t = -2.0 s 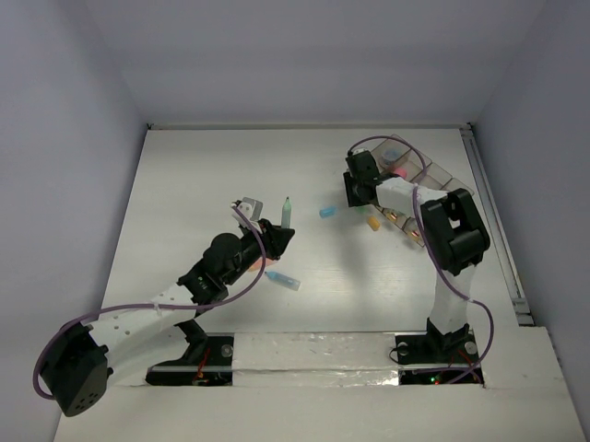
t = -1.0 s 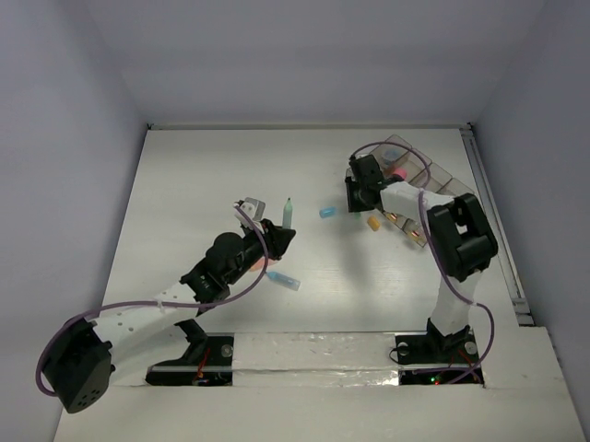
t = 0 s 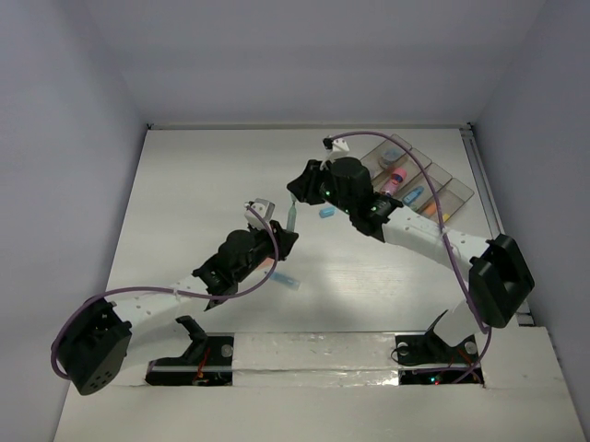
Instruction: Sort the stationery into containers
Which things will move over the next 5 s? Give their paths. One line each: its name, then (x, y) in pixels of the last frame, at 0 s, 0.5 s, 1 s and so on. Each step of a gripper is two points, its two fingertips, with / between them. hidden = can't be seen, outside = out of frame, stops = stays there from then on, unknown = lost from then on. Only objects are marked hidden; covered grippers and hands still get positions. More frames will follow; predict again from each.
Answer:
green highlighter: (291, 220) (289, 218) (287, 218) (285, 221) (283, 230) (279, 241) (277, 244) (294, 226) (348, 192) (428, 203) (427, 219)
green cap: (293, 194) (291, 198) (288, 201) (286, 204) (285, 207) hidden hidden hidden hidden hidden (440, 208)
left gripper: (290, 230)/(299, 234) (289, 229)/(297, 233) (287, 229)/(295, 233) (285, 233)/(294, 236) (283, 242)/(291, 246) (277, 255)/(285, 259) (275, 257)/(283, 261) (273, 245)/(286, 251) (267, 224)/(291, 234) (267, 233)/(291, 244) (264, 231)/(288, 242)
right gripper: (287, 186)/(294, 193) (283, 190)/(289, 197) (281, 194)/(287, 202) (280, 199)/(286, 206) (279, 210)/(284, 216) (276, 223)/(282, 230) (274, 226)/(280, 232) (293, 205)/(299, 212) (353, 169)/(359, 176) (438, 187)/(444, 194) (432, 194)/(440, 202)

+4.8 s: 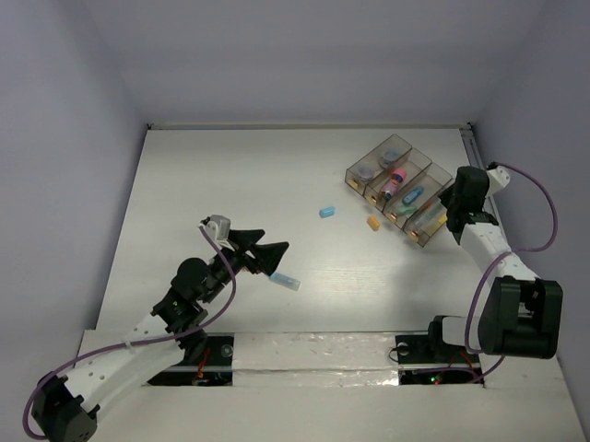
blue highlighter: (283, 280) (283, 280) (283, 280) (288, 272) (294, 264) (300, 249) (293, 227) (289, 219) (297, 212) (293, 212) (292, 213)
left gripper: (265, 231)/(289, 243) (263, 231)/(288, 241) (251, 229)/(277, 233) (251, 233)/(273, 236) (252, 237)/(270, 240) (262, 241)/(274, 244) (279, 243)/(290, 246) (288, 236)/(296, 242) (292, 232)/(302, 236) (295, 224)/(304, 229) (293, 222)/(301, 227)
right gripper: (439, 196)/(444, 204) (422, 190)/(434, 199) (307, 255)/(320, 261) (300, 253)/(312, 262) (292, 251)/(303, 263) (289, 242)/(300, 257) (285, 218)/(294, 227) (281, 211)/(290, 221) (289, 204)/(299, 214) (286, 205)/(295, 214) (291, 203)/(301, 213)

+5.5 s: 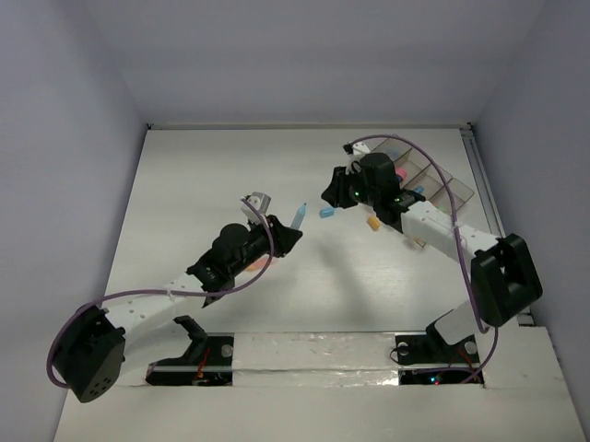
blue highlighter: (298, 220) (291, 218) (284, 214) (280, 214) (280, 214) (288, 217) (302, 210) (308, 204) (310, 203) stops
blue cap: (327, 212) (327, 212) (327, 212) (327, 212) (329, 210) hidden (318, 189) (319, 187) stops
left gripper: (295, 229)/(303, 233) (289, 228)/(298, 231) (283, 225)/(292, 228) (280, 225)/(288, 228) (279, 225)/(288, 228) (287, 226)/(296, 229) (301, 218)/(309, 222) (307, 212)/(315, 216) stops
right gripper: (322, 196)/(333, 205) (324, 206)/(335, 211) (326, 213)/(337, 215) (325, 217)/(333, 214) (324, 212)/(331, 211) (321, 198)/(329, 203) (314, 183)/(321, 190) (314, 178)/(320, 185) (316, 175)/(321, 182) stops

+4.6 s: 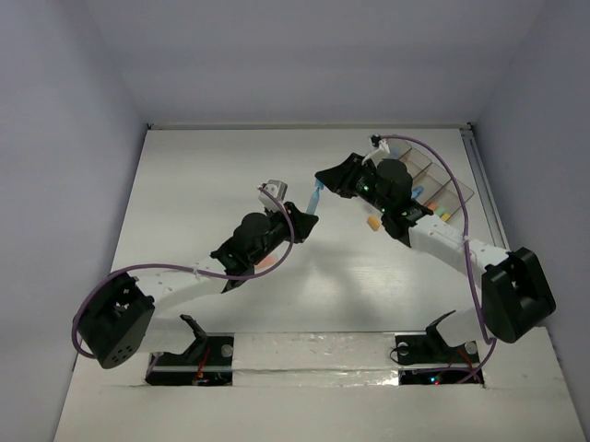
blue highlighter: (313, 204) (313, 201) (313, 197) (311, 198) (308, 202) (306, 197) (311, 182) (359, 179) (417, 198) (428, 222) hidden
blue cap: (320, 183) (319, 182) (318, 180) (314, 183) (310, 188) (309, 183) (315, 166) (367, 162) (429, 184) (439, 210) hidden
left gripper: (311, 214)/(319, 217) (311, 209)/(319, 213) (311, 205)/(319, 209) (308, 207)/(317, 211) (305, 212)/(313, 217) (299, 212)/(308, 217) (289, 207)/(305, 214) (277, 215)/(297, 225) (269, 230)/(291, 243) (270, 236)/(291, 249) (267, 237)/(288, 248)
right gripper: (315, 174)/(321, 181) (315, 173)/(320, 180) (314, 172)/(319, 178) (310, 175)/(316, 182) (305, 182)/(311, 189) (305, 180)/(310, 187) (311, 160)/(317, 167) (365, 155)/(370, 165) (426, 170)/(432, 182) (431, 183)/(443, 193) (358, 203)/(368, 210)

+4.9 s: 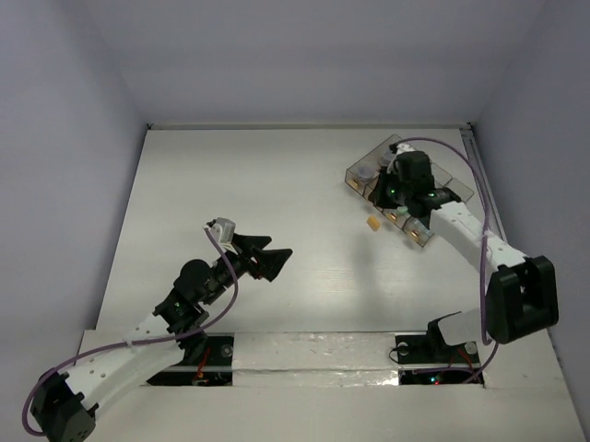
orange highlighter: hidden (261, 263) (261, 263) (261, 263) (272, 242) (287, 212) (290, 207) (289, 208) (289, 211) (290, 217) (293, 228)
left gripper: (272, 239)/(293, 250) (235, 225)/(254, 230) (202, 219)/(220, 218) (192, 220)/(210, 215) (220, 228)/(236, 225) (263, 237)/(274, 239) (278, 230)/(288, 234) (288, 219)/(297, 224) (294, 214)/(303, 220) (295, 224)/(304, 228) (299, 236)/(307, 241)
right gripper: (369, 198)/(378, 206) (292, 233)/(305, 235) (256, 262)/(270, 264) (253, 271)/(267, 273) (262, 241)/(275, 245) (277, 206)/(289, 214) (281, 200)/(291, 208) (282, 200)/(291, 208) (292, 198)/(301, 207) (323, 190)/(335, 204) (353, 217)/(366, 225)

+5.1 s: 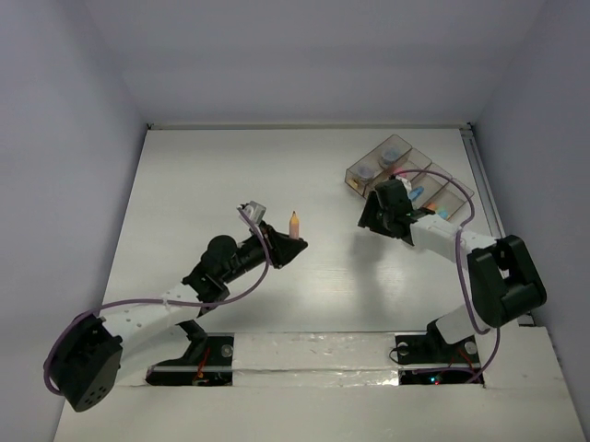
orange highlighter: (294, 230) (295, 233) (295, 233) (286, 227) (273, 221) (277, 226) (277, 226) (277, 226) (277, 226) (277, 226) (290, 227)
orange cap: hidden hidden hidden hidden (327, 243) (328, 245) hidden hidden (321, 226) (324, 228) (316, 198)
left gripper: (301, 239)/(308, 244) (301, 241)/(308, 247) (300, 241)/(308, 246) (293, 236)/(301, 240) (281, 229)/(290, 232) (285, 233)/(293, 237) (285, 233)/(293, 237) (285, 233)/(293, 237) (285, 233)/(293, 237) (285, 233)/(293, 237) (297, 236)/(305, 240)
right gripper: (359, 225)/(372, 230) (359, 226)/(371, 230) (346, 224)/(357, 228) (315, 243)/(325, 242) (319, 255)/(334, 248) (313, 259)/(335, 257) (310, 244)/(327, 243) (310, 236)/(326, 235) (311, 230)/(325, 229) (318, 229)/(328, 229) (309, 192)/(317, 197)

